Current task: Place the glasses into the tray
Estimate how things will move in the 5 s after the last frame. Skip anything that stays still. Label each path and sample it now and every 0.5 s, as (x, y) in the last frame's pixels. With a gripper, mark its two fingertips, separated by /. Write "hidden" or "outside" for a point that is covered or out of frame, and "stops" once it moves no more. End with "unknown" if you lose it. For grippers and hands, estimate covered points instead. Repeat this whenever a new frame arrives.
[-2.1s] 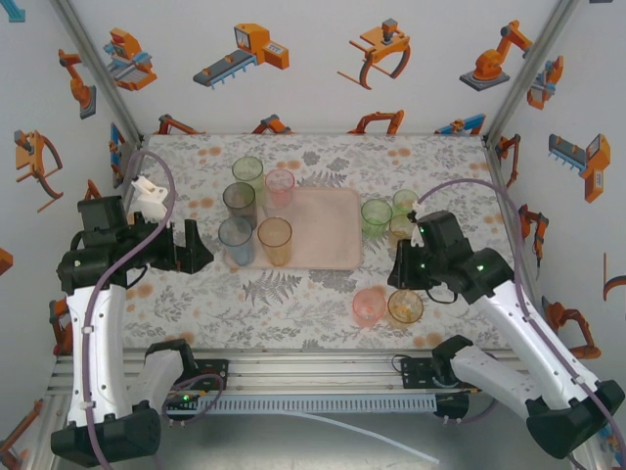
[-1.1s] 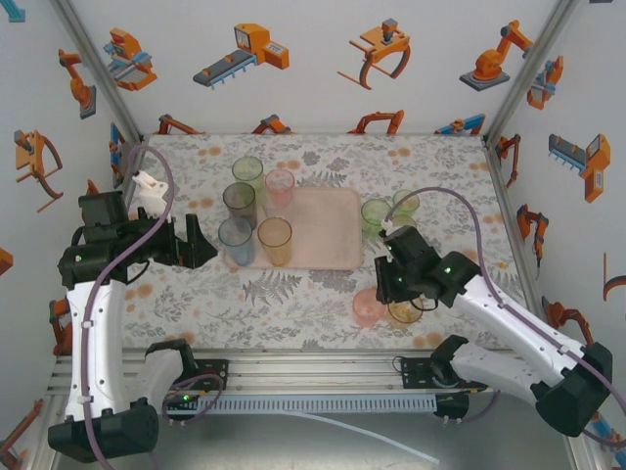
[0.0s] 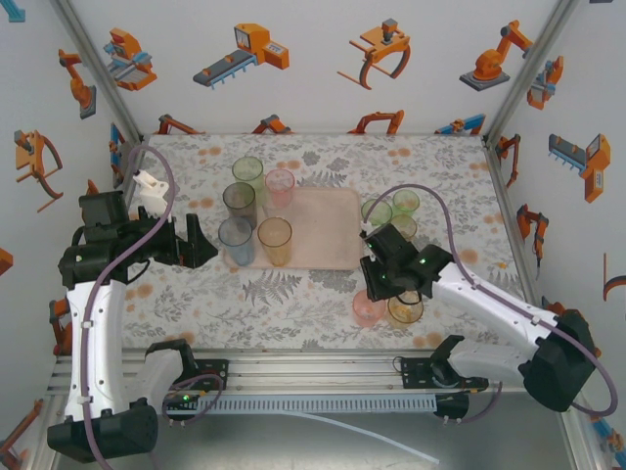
salmon pink glass: (370, 306) (365, 304) (360, 301) (355, 298) (338, 273) (325, 254) (318, 246) stops
robot's right gripper: (367, 279)/(378, 276) (364, 281)/(373, 278) (365, 280)/(367, 280) (364, 276)/(364, 276) (354, 253)/(354, 253) (330, 229)/(330, 229) (331, 223)/(331, 223) (326, 223)/(326, 223) (324, 226)/(326, 226) (321, 227)/(329, 224) (319, 224)/(331, 220)

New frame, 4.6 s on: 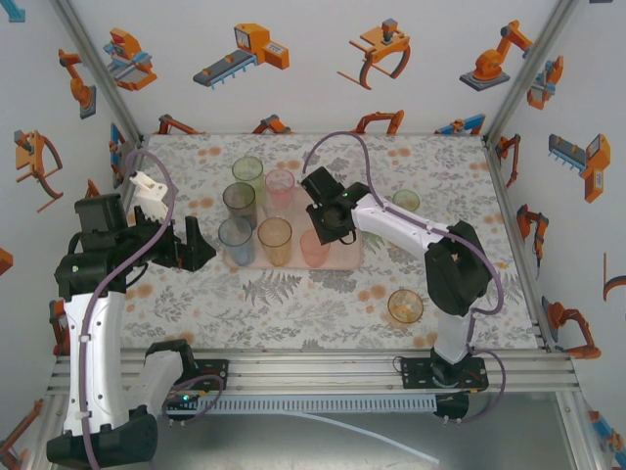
short amber glass: (404, 308) (404, 308) (404, 308) (404, 308) (404, 308) (403, 308) (398, 307) (394, 304) (393, 300) (382, 265) (365, 216)
robot's right gripper: (320, 227)/(329, 224) (319, 222)/(331, 218) (360, 214)/(375, 212) (419, 260)/(437, 263) (425, 287)/(442, 292) (418, 295)/(432, 299) (416, 294)/(423, 296) (418, 294)/(418, 294) (416, 287)/(416, 287) (410, 257)/(410, 257) (387, 200)/(387, 200)

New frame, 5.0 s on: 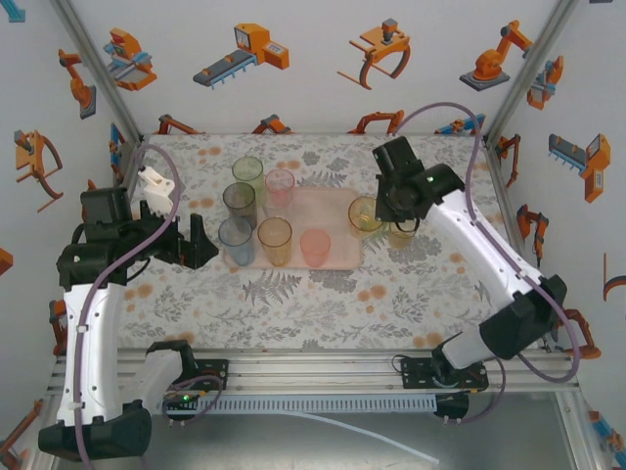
short amber glass: (365, 216) (337, 187) (329, 195) (322, 200) (318, 205) (316, 208) stops
robot's right gripper: (388, 201)/(388, 201) (356, 170)/(356, 170) (347, 177)/(347, 177) (337, 183)/(337, 183) (332, 188)/(332, 188) (329, 188)/(329, 188) (329, 191)/(329, 191) (327, 192)/(330, 192) (325, 194)/(333, 192) (324, 191)/(335, 189) (327, 185)/(338, 183)

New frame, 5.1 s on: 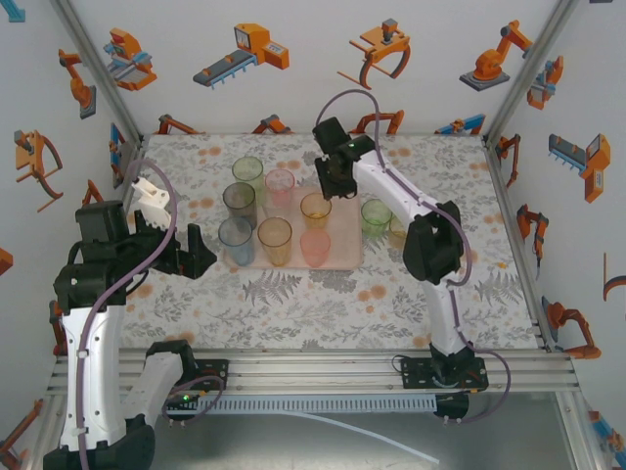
short green glass: (376, 216) (376, 216) (376, 216) (376, 216) (376, 216) (376, 216) (375, 216) (375, 215) (372, 209) (371, 201) (364, 179)
robot's right gripper: (327, 184)/(338, 181) (364, 170)/(376, 169) (393, 190)/(405, 191) (392, 191)/(403, 193) (390, 196)/(400, 197) (388, 201)/(397, 202) (389, 202)/(394, 202) (392, 201)/(393, 201) (391, 193)/(391, 193) (389, 188)/(389, 188) (385, 164)/(385, 164)

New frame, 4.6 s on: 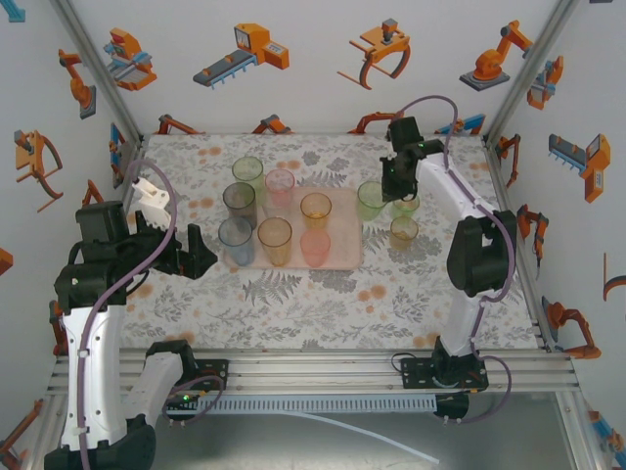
short green glass: (371, 200) (363, 174) (343, 170) (335, 166) (328, 168) (321, 174) (315, 179) (314, 179) (314, 182) stops
robot's right gripper: (389, 185)/(389, 185) (380, 159)/(380, 159) (360, 154)/(360, 154) (352, 150)/(352, 150) (344, 152)/(344, 152) (335, 155)/(335, 155) (330, 161)/(330, 161) (328, 161)/(328, 161) (328, 166)/(329, 166) stops

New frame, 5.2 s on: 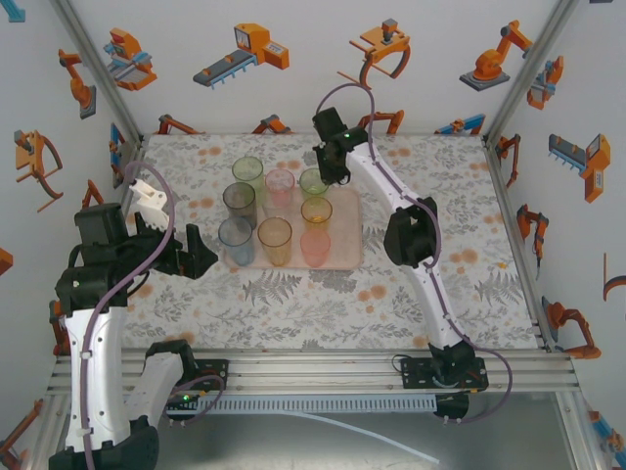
robot's right gripper: (327, 169)/(329, 169) (326, 172)/(330, 171) (324, 174)/(330, 173) (320, 174)/(331, 173) (320, 173)/(333, 172) (321, 166)/(335, 164) (327, 156)/(342, 154) (370, 204)/(385, 203) (404, 236)/(419, 239) (409, 232)/(424, 236) (407, 230)/(422, 235)

